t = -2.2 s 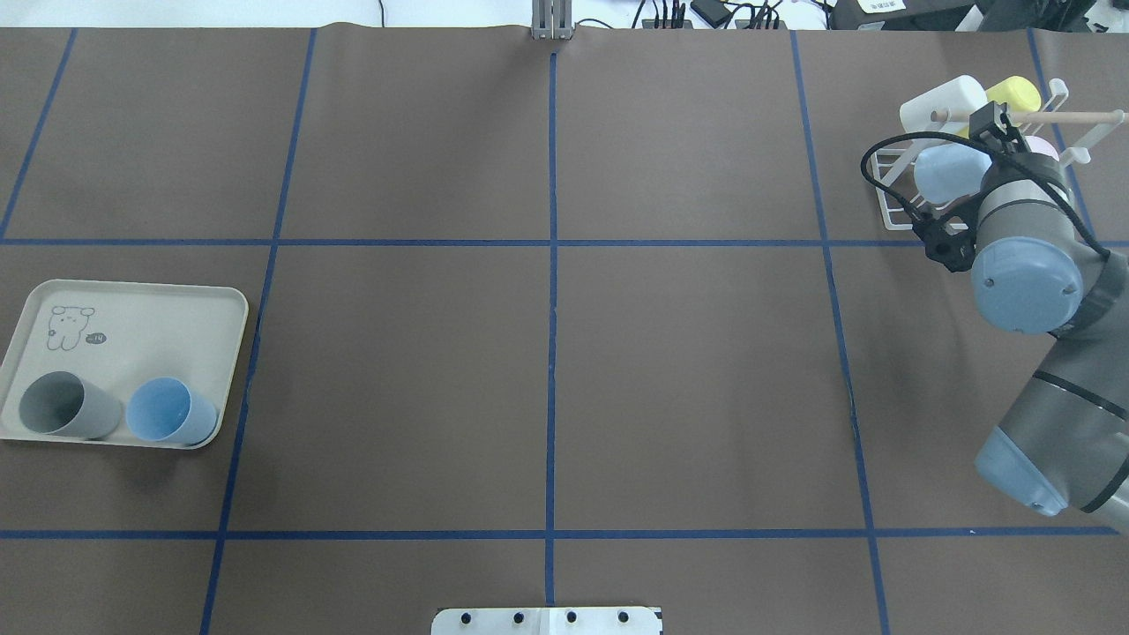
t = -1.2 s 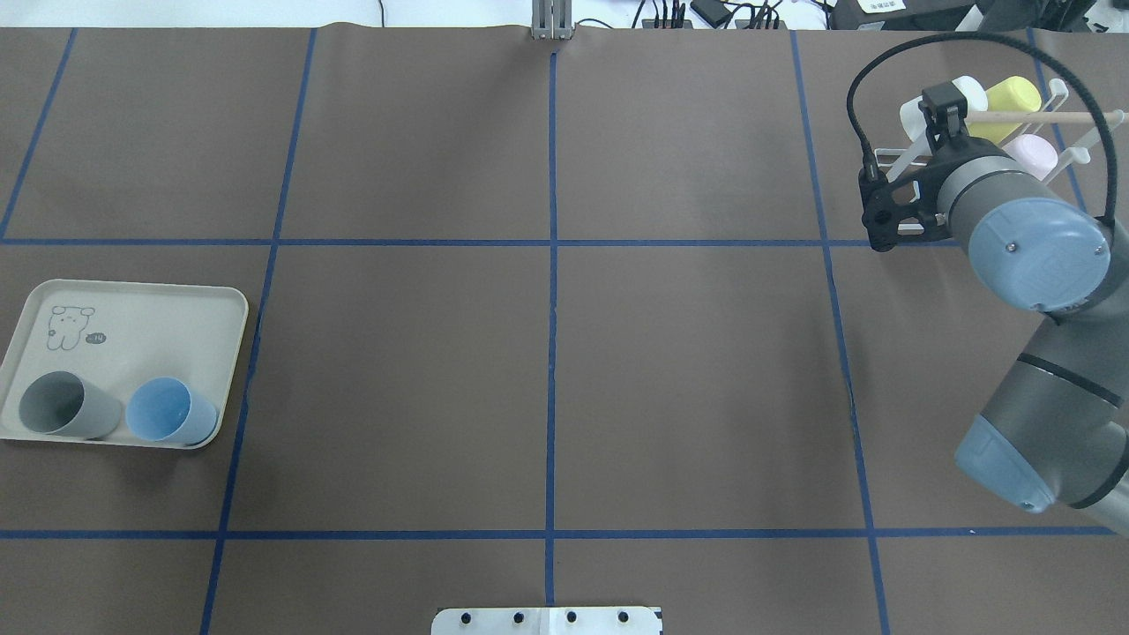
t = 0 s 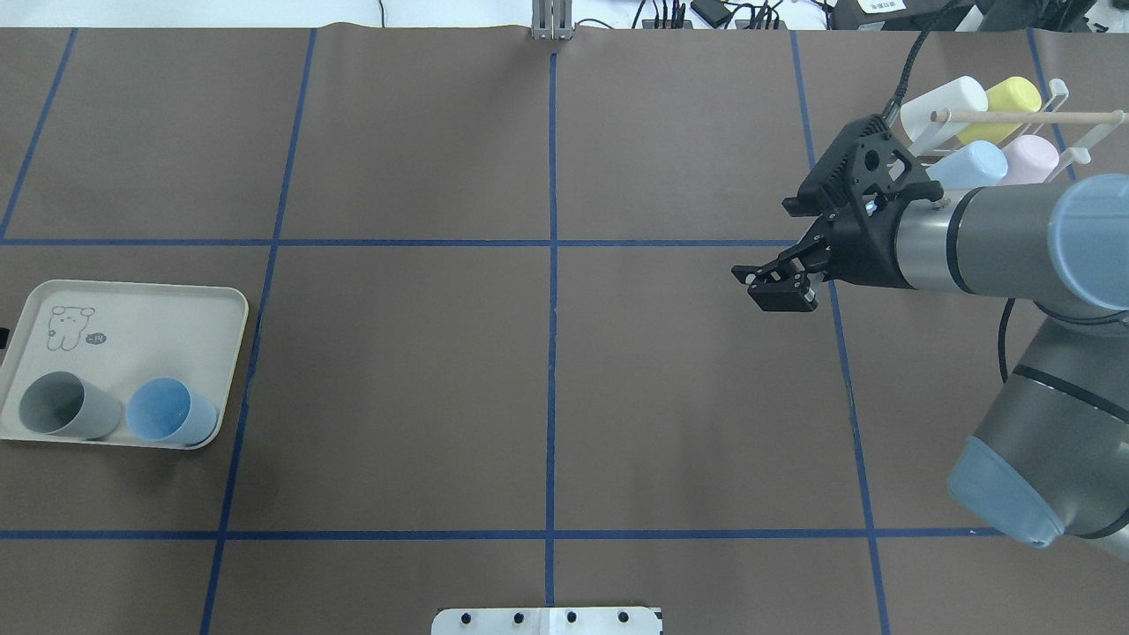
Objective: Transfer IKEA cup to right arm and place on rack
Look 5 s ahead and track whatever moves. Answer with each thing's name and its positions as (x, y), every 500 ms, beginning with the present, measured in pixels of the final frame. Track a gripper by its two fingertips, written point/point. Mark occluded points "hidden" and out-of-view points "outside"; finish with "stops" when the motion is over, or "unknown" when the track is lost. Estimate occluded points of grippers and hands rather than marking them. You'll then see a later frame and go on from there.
grey cup: (71, 407) (71, 407) (71, 407) (71, 407) (71, 407) (71, 404) (69, 382) (63, 348) (162, 305) (290, 305) (419, 308)
robot's left gripper: outside outside/(48, 379) outside/(44, 388) (5, 381)/(41, 392) (21, 389)/(42, 395) (33, 390)/(35, 391) (24, 370)/(25, 371) (2, 329)/(3, 330) (105, 287)/(106, 287) (298, 297)/(298, 297) (432, 306)/(432, 306)
robot's right gripper: (738, 270)/(784, 209) (715, 289)/(760, 230) (712, 291)/(757, 232) (712, 292)/(757, 232) (712, 292)/(757, 233) (711, 294)/(754, 234) (690, 303)/(732, 242) (617, 339)/(652, 272) (564, 375)/(595, 302) (541, 397)/(563, 319) (539, 397)/(557, 317)

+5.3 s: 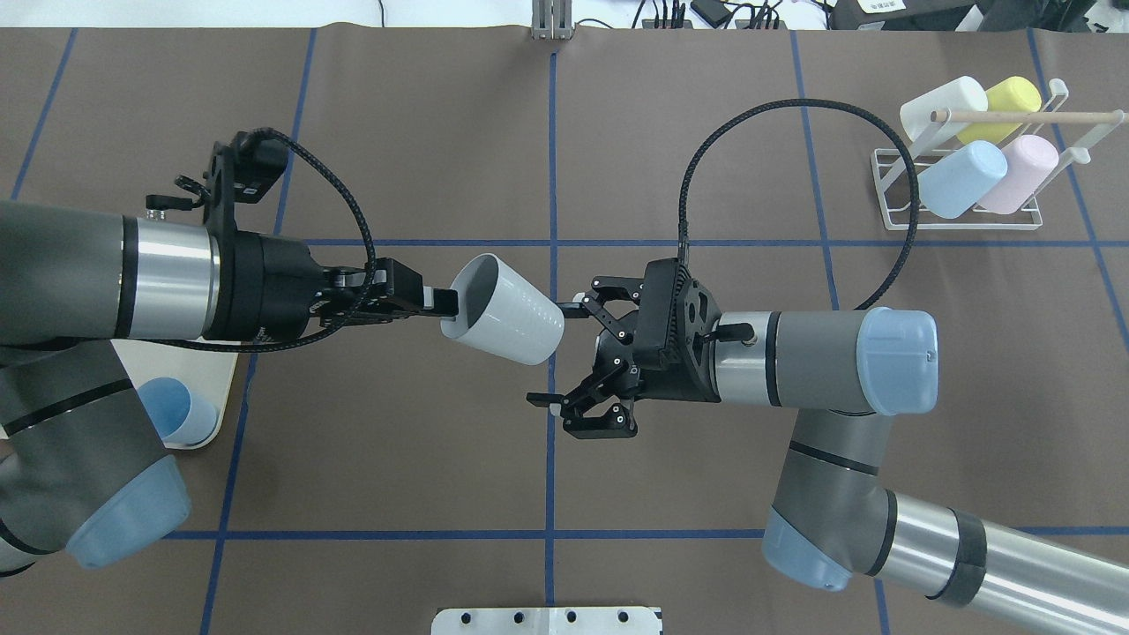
grey cup: (505, 310) (515, 322) (526, 333) (529, 336) (537, 321) (569, 266) (718, 213) (892, 164) (1067, 115) (1125, 102) (1121, 123)
robot's left gripper: (455, 305)/(456, 304) (474, 325)/(474, 325) (483, 332)/(484, 331) (483, 331)/(484, 331) (474, 320)/(485, 316) (388, 285)/(443, 274) (195, 269)/(261, 285) outside/(27, 266) outside stops
robot's right gripper: (531, 395)/(550, 314) (527, 391)/(547, 309) (527, 390)/(546, 308) (525, 384)/(542, 311) (529, 366)/(543, 308) (559, 318)/(575, 264) (659, 221)/(673, 167) (857, 156)/(865, 97) (1098, 123)/(1095, 65) outside outside

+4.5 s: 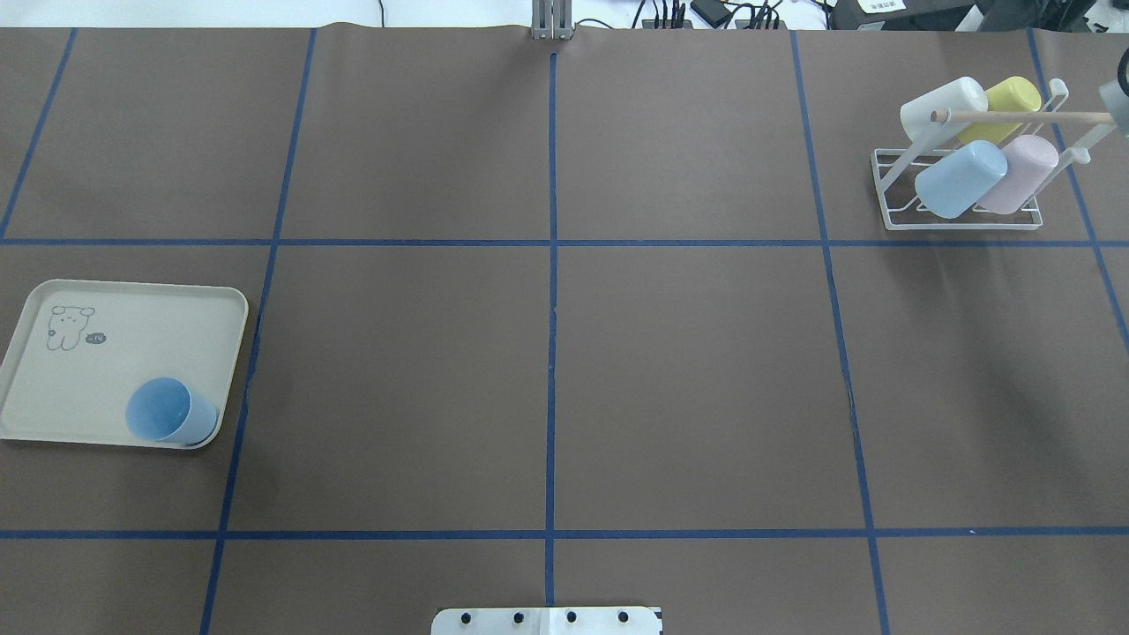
grey cup: (1126, 101) (1121, 122) (1112, 144) (1105, 153) (1094, 160) (1088, 162) (1081, 162) (1076, 162) (1076, 162) hidden hidden
robot's right gripper: outside outside outside outside outside/(1127, 104) outside/(1123, 108) outside/(1106, 104) outside/(1103, 104) outside/(1102, 105) outside/(1089, 98) (1093, 116)/(1041, 70)

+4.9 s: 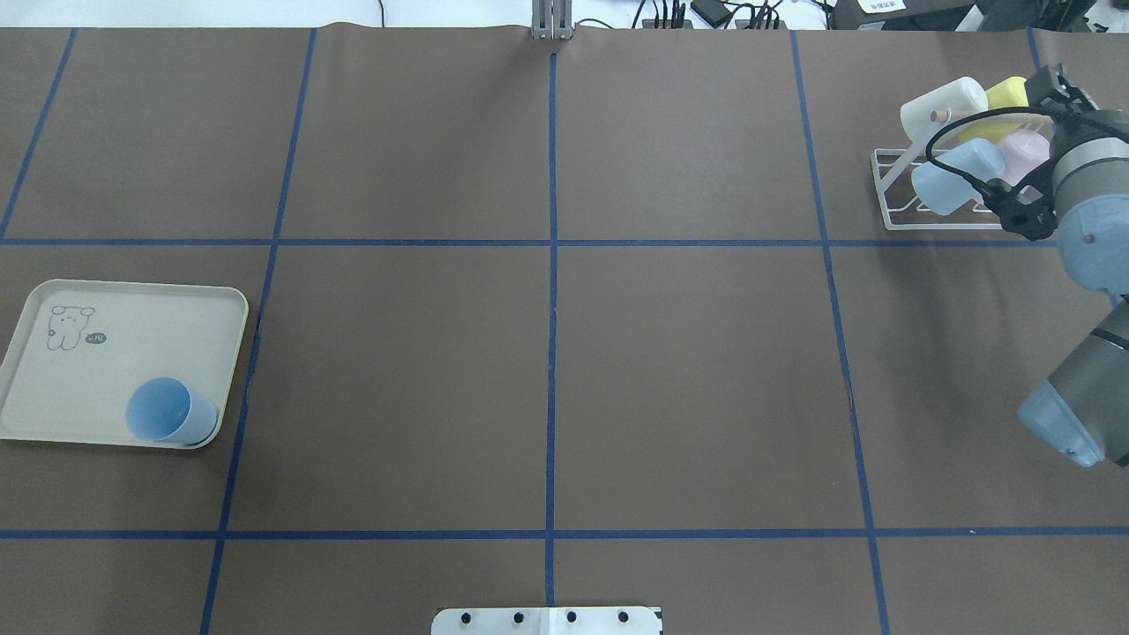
blue cup: (171, 411) (171, 411) (171, 411) (171, 411) (171, 411) (171, 411) (171, 411) (175, 405) (172, 392) (200, 367) (297, 333)
robot's left gripper: outside outside outside/(56, 277) (73, 332)/(143, 342) (87, 378)/(158, 387) (99, 394)/(164, 402) (118, 397)/(156, 402) (139, 398)/(140, 398) (124, 389)/(125, 389) (158, 356)/(159, 356) (294, 312)/(295, 312)
robot's right gripper: (1111, 117)/(1055, 74) (1018, 143)/(1002, 76) (930, 183)/(964, 103) (876, 219)/(922, 147) (869, 230)/(915, 160) (869, 232)/(914, 162) (869, 234)/(914, 165) (869, 237)/(914, 168) (854, 241)/(896, 171) (753, 285)/(783, 213) (626, 329)/(650, 258)

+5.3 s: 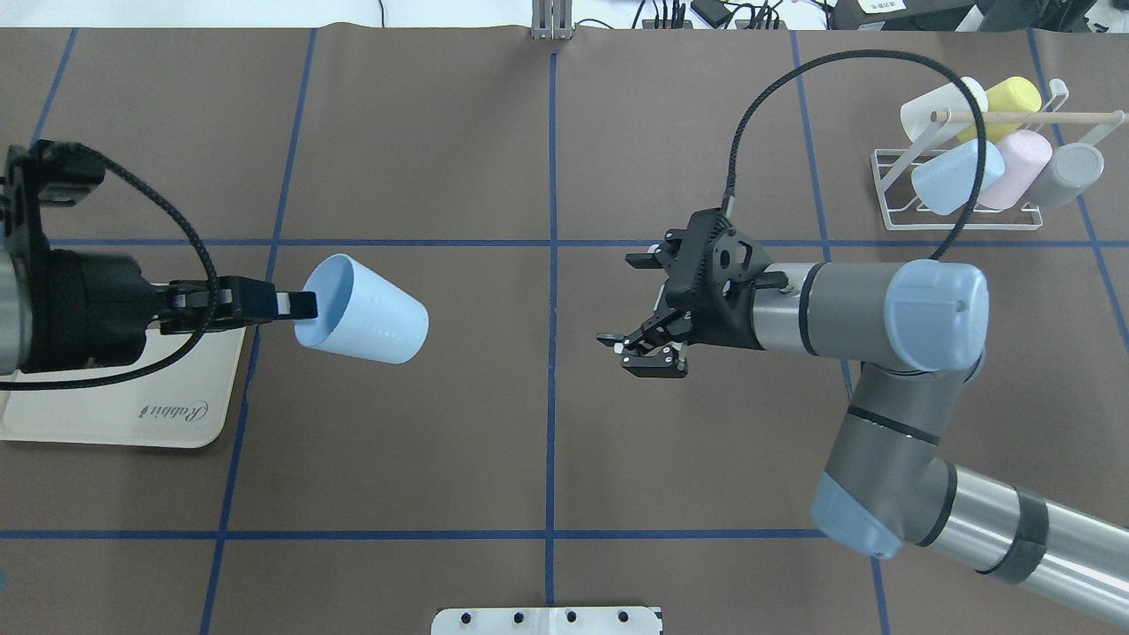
blue cup: (362, 310) (462, 278) (476, 303) (487, 329) (495, 338) (500, 330) (541, 283) (583, 235) (691, 198) (864, 171) (1037, 144)
robot's left gripper: (367, 286)/(368, 285) (415, 275)/(416, 275) (433, 309)/(435, 308) (447, 333)/(448, 333) (451, 336)/(452, 336) (451, 338)/(453, 337) (402, 324)/(448, 315) (231, 286)/(293, 295) outside/(65, 273) outside outside
robot's right gripper: (557, 355)/(583, 281) (518, 383)/(544, 305) (505, 390)/(530, 307) (503, 390)/(528, 306) (501, 388)/(526, 308) (499, 380)/(517, 320) (504, 381)/(523, 324) (553, 321)/(575, 270) (687, 196)/(710, 143) (895, 56)/outside outside

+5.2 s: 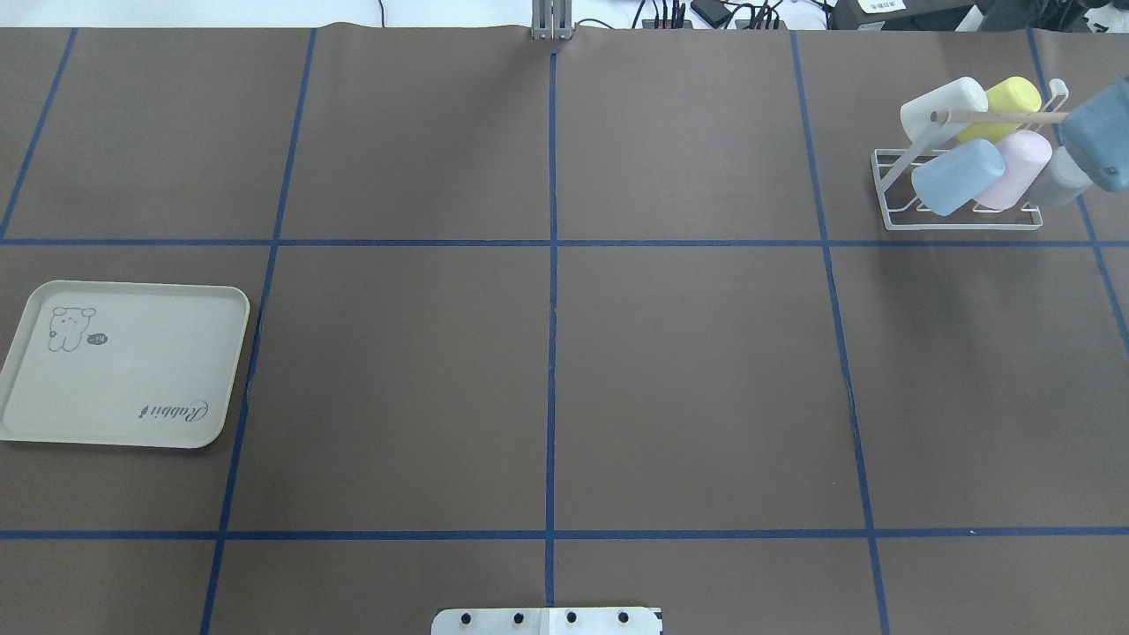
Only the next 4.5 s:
blue cup: (1103, 134) (1095, 104) (1088, 74) (1081, 49) (1075, 63) (1077, 77) (1078, 83) (1072, 86) stops
robot's right gripper: outside outside outside outside/(1109, 4) outside/(1097, 19) outside/(1103, 31) outside/(1104, 36) outside/(1098, 37) stops

